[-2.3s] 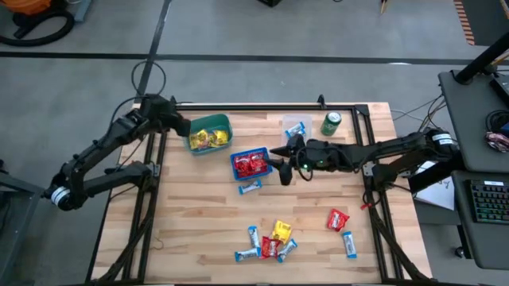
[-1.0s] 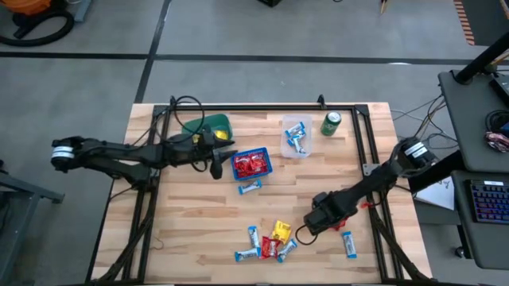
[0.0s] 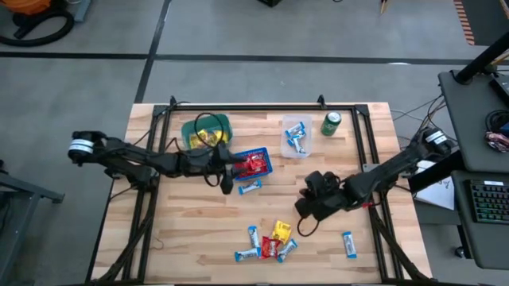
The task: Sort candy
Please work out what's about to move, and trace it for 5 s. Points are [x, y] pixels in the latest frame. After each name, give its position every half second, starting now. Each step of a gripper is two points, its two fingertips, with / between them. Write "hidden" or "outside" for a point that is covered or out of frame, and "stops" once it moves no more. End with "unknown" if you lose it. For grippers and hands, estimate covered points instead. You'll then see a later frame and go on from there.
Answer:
red candy packet: hidden [321, 206] hidden hidden hidden hidden hidden [251, 163] stops
blue and white candy bar: [250, 187] [250, 187] [250, 187] [250, 187] [250, 187] [250, 187] [250, 187] [250, 187] [251, 188] [252, 192] [254, 202]
robot's left gripper: [247, 160]/[249, 168] [247, 174]/[248, 182] [248, 176]/[249, 184] [248, 176]/[249, 184] [245, 185]/[245, 193] [237, 194]/[237, 202] [241, 194]/[241, 202] [244, 190]/[246, 197] [244, 186]/[246, 193] [244, 193]/[245, 195] [248, 204]/[248, 204]
robot's right gripper: [300, 192]/[300, 192] [310, 204]/[310, 204] [320, 215]/[320, 206] [320, 210]/[320, 208] [270, 168]/[271, 167] [252, 160]/[254, 156] [255, 161]/[257, 154] [262, 185]/[263, 178] [264, 198]/[265, 191] [268, 210]/[268, 202] [258, 211]/[258, 203]

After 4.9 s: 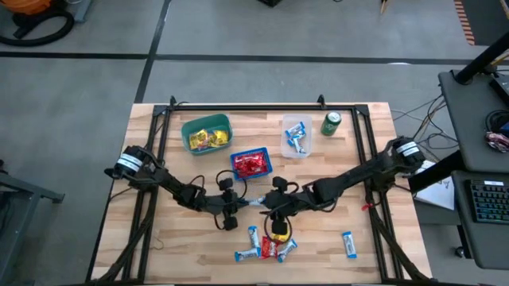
blue and white candy bar: [254, 202] [252, 204] [253, 205] [253, 206] [265, 184] [284, 146] [291, 134] stops
robot's left gripper: [248, 204]/[248, 204] [246, 201]/[246, 201] [236, 196]/[236, 196] [236, 197]/[236, 197] [236, 196]/[236, 196] [235, 198]/[235, 198] [239, 195]/[239, 195] [239, 196]/[239, 196] [239, 197]/[239, 197] [241, 197]/[241, 197] [242, 201]/[242, 209]
robot's right gripper: [260, 212]/[261, 204] [254, 206]/[254, 199] [251, 207]/[253, 200] [254, 209]/[255, 203] [254, 206]/[254, 205] [285, 146]/[286, 145] [294, 133]/[299, 128] [276, 167]/[279, 161] [308, 225]/[314, 221] [305, 235]/[306, 225] [280, 238]/[281, 228]

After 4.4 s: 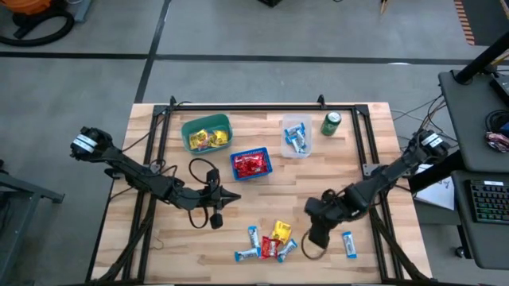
yellow candy packet: [282, 231] hidden hidden hidden hidden [260, 219] [257, 222] [255, 221] [243, 207] [234, 197] [228, 183]
robot's left gripper: [241, 197]/[241, 197] [242, 200]/[242, 205] [243, 203]/[242, 214] [243, 203]/[242, 214] [242, 220]/[237, 231] [251, 219]/[247, 230] [261, 218]/[258, 229] [259, 224]/[259, 224] [246, 216]/[246, 216] [237, 198]/[237, 198] [237, 202]/[237, 202]
robot's right gripper: [314, 234]/[317, 226] [284, 235]/[285, 225] [282, 239]/[285, 229] [282, 230]/[282, 229] [274, 219]/[274, 219] [260, 221]/[260, 221] [259, 223]/[259, 223] [259, 220]/[259, 220] [258, 216]/[258, 212] [242, 205]/[245, 193] [238, 201]/[239, 196]

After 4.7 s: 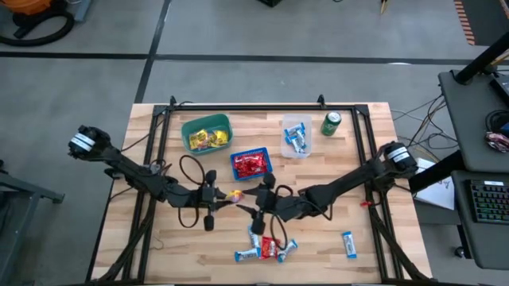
yellow candy packet: [234, 196] [223, 175] [213, 154] [205, 136] [206, 133] stops
blue and white candy bar: [349, 245] [349, 245] [349, 245] [349, 245] [349, 245] [349, 245] [349, 245] [349, 245] [351, 245] [349, 245] [315, 218]
robot's left gripper: [237, 200]/[237, 200] [236, 201]/[236, 201] [223, 170]/[223, 170] [204, 143]/[204, 143] [204, 136]/[206, 137] [211, 138]/[214, 143] [223, 153]/[226, 161] [224, 153]/[226, 160] [225, 154]/[227, 162] [227, 154]/[230, 161] [229, 152]/[232, 160]
robot's right gripper: [238, 203]/[241, 192] [239, 195]/[239, 194] [244, 193]/[246, 187] [254, 179]/[257, 172] [262, 184]/[265, 177] [277, 209]/[281, 203] [327, 235]/[333, 230] [344, 245]/[351, 242] [341, 245]/[347, 242] [341, 245]/[343, 244] [310, 217]/[311, 216]

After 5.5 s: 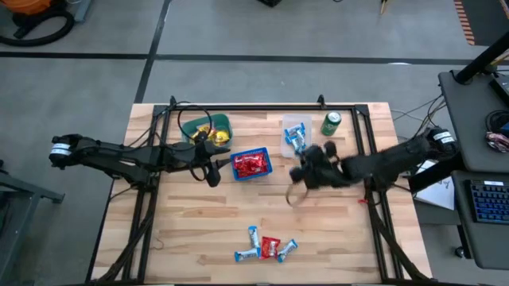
blue and white candy bar: [299, 153] [293, 133] hidden hidden [285, 131] stops
blue and white candy bar: [247, 254] [247, 254] [247, 254] [247, 254] [247, 254] [247, 254] [247, 254] [248, 251] [249, 239] [251, 226] [253, 226]
robot's left gripper: [230, 151]/[233, 159] [231, 152]/[233, 159] [232, 154]/[235, 161] [235, 172]/[237, 179] [234, 221]/[234, 229] [241, 246]/[241, 255] [244, 252]/[244, 260] [242, 249]/[242, 256] [240, 241]/[240, 242] [247, 225]/[247, 225] [249, 225]/[249, 226]
robot's right gripper: [297, 153]/[298, 152] [300, 118]/[301, 117] [292, 119]/[296, 116] [278, 142]/[281, 138] [275, 189]/[277, 184] [278, 203]/[280, 197] [281, 212]/[282, 207] [283, 215]/[284, 210] [280, 216]/[281, 210] [258, 228]/[258, 221] [255, 230]/[255, 226]

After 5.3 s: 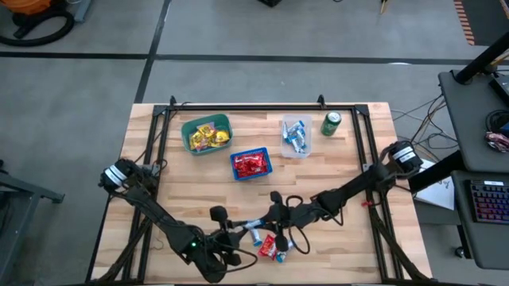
blue and white candy bar: [253, 224] hidden hidden hidden hidden [289, 141] stops
red candy packet: [270, 247] [270, 247] [270, 247] [270, 247] [270, 247] [270, 247] [270, 247] [269, 245] [266, 226] [250, 182] [243, 163]
robot's left gripper: [247, 222]/[249, 227] [233, 208]/[236, 215] [227, 207]/[229, 212] [221, 224]/[221, 225] [225, 231]/[225, 232] [225, 230]/[225, 233] [225, 228]/[225, 234] stops
robot's right gripper: [254, 226]/[254, 225] [273, 180]/[274, 179] [292, 142]/[293, 140] [289, 139]/[294, 134] [285, 214]/[287, 206] [277, 245]/[278, 235] [273, 256]/[273, 246] [274, 246]/[274, 240] [273, 236]/[273, 235] [255, 179]/[256, 179] [243, 163]/[244, 162]

